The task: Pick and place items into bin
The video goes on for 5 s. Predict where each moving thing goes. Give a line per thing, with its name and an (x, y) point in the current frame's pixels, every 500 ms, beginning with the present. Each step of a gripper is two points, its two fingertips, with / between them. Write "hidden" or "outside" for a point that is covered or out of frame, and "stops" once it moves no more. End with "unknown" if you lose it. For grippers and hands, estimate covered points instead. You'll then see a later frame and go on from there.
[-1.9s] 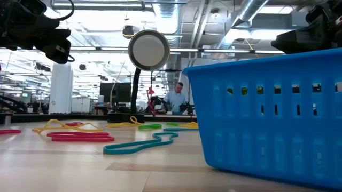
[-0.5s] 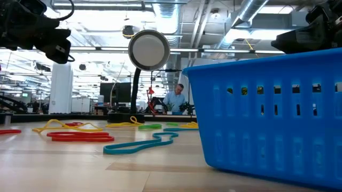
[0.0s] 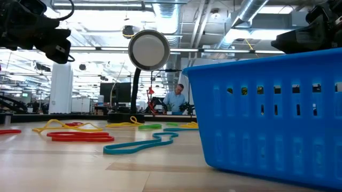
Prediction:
robot's left gripper: (67, 33)/(57, 26) (67, 33)/(57, 25) (67, 33)/(57, 26) (67, 33)/(57, 26) (67, 33)/(57, 26) (67, 33)/(57, 26) (69, 30)/(59, 23) (71, 31)/(62, 25) (75, 6)/outside (83, 5)/outside (89, 17)/(86, 13)

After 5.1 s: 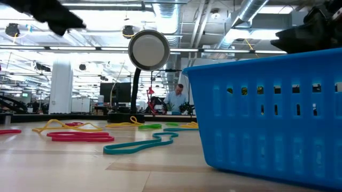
yellow rubber band: (67, 127) (67, 127) (67, 127) (67, 127) (67, 127) (69, 122) (126, 72) (161, 27) (210, 16) (225, 27) (233, 29)
robot's left gripper: (85, 29)/(81, 25) (90, 71)/(86, 70) (92, 107)/(86, 109) (94, 118)/(86, 117) (98, 127)/(91, 128) (90, 123)/(90, 123) (147, 23)/(147, 23) outside outside outside outside
robot's right gripper: (275, 35)/(271, 41) (274, 23)/(270, 28) (273, 26)/(269, 30) (273, 25)/(269, 29) (273, 24)/(269, 29) (273, 24)/(269, 29) (272, 33)/(268, 38) (266, 50)/(265, 54) (266, 55)/(265, 60) (265, 61)/(264, 65) (265, 61)/(264, 66)

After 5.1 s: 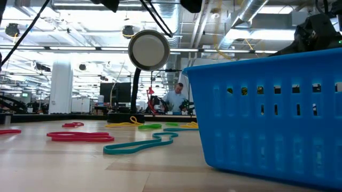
yellow rubber band: (234, 29) (256, 63) (279, 91) (301, 149) stops
robot's left gripper: outside outside (250, 18)/(249, 16) (245, 24)/(246, 20) (155, 23)/(156, 23) (107, 28)/(107, 29) (105, 49)/(105, 50) stops
robot's right gripper: (265, 61)/(264, 66) (265, 62)/(264, 66) (265, 62)/(264, 66) (267, 61)/(265, 65) (260, 34)/(259, 39) (223, 56)/(223, 58) (249, 97)/(251, 97) (261, 129)/(263, 128) (259, 121)/(261, 121) (265, 134)/(267, 133) (263, 133)/(263, 132)

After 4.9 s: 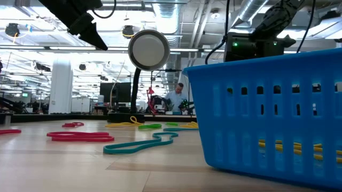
yellow rubber band: hidden hidden (226, 59) (240, 46) (257, 63) (269, 84) (289, 138) (293, 149) stops
robot's right gripper: (263, 133)/(263, 133) (240, 98)/(240, 98) outside outside (270, 9)/(270, 9) (267, 8)/(266, 15) (248, 7)/(249, 23) (194, 53)/(196, 57) (194, 108)/(197, 108) (187, 119)/(190, 119) (187, 126)/(190, 126)

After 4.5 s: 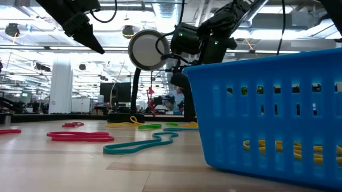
yellow rubber band: (192, 125) (194, 125) (196, 125) hidden hidden hidden hidden (268, 59) (272, 93) (275, 127) (277, 147)
robot's left gripper: (104, 52)/(104, 52) (104, 52)/(104, 52) (104, 52)/(104, 52) (104, 52)/(104, 52) (104, 52)/(104, 52) (104, 52)/(104, 52) (104, 52)/(104, 52) (104, 52)/(104, 52) (104, 52)/(104, 52) (104, 52)/(104, 52) (110, 49)/(110, 48)
robot's right gripper: (187, 119)/(190, 119) (187, 126)/(190, 126) (189, 126)/(190, 126) (186, 115)/(187, 115) (189, 72)/(189, 72) outside outside outside (277, 40)/(274, 48) (299, 16)/(291, 34) outside/(249, 8)

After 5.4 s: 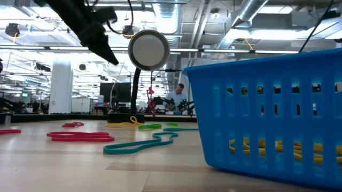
black gooseneck desk lamp: (140, 75) (147, 76) (149, 76) (146, 75) (142, 75) stops
robot's left gripper: (118, 64)/(118, 64) (126, 101)/(126, 102) (123, 96)/(123, 96) (124, 62)/(124, 62) (118, 66)/(118, 66) (104, 83)/(104, 83) (102, 94)/(101, 93) (114, 117)/(111, 117) (120, 124)/(119, 125) (117, 133)/(117, 134) (122, 131)/(122, 131)
robot's right gripper: outside (227, 14)/(229, 16) (222, 24)/(224, 27) (194, 56)/(196, 57) (183, 60)/(183, 60) (183, 56)/(183, 56) (180, 29)/(180, 29) (181, 18)/(181, 18) stops

